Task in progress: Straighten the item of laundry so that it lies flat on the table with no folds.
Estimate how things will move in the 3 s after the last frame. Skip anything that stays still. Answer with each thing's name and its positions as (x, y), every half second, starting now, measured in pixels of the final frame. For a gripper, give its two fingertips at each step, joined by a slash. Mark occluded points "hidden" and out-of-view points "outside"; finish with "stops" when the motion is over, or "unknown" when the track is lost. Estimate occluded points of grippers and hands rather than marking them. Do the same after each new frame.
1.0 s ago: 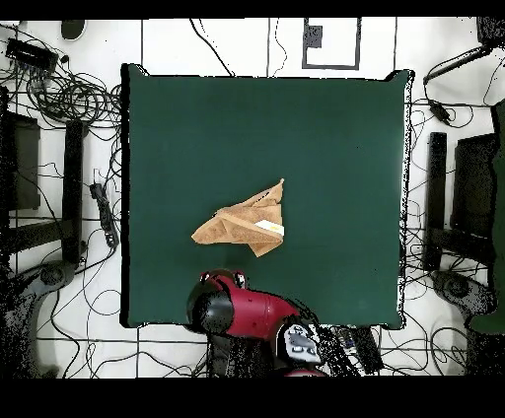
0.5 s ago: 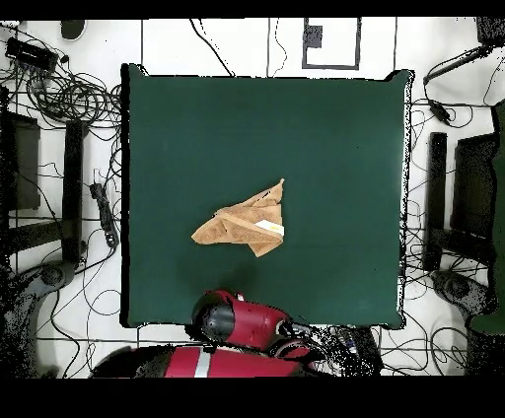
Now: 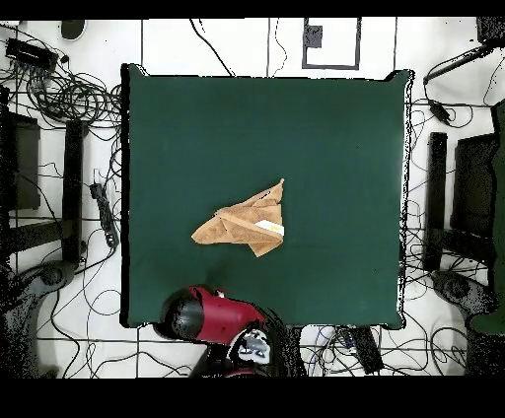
gripper: (203, 293)/(218, 294) (197, 278)/(213, 280) (209, 249)/(225, 251) (214, 237)/(229, 239) (218, 245)/(233, 247) (220, 246)/(234, 247) (208, 249)/(224, 251)

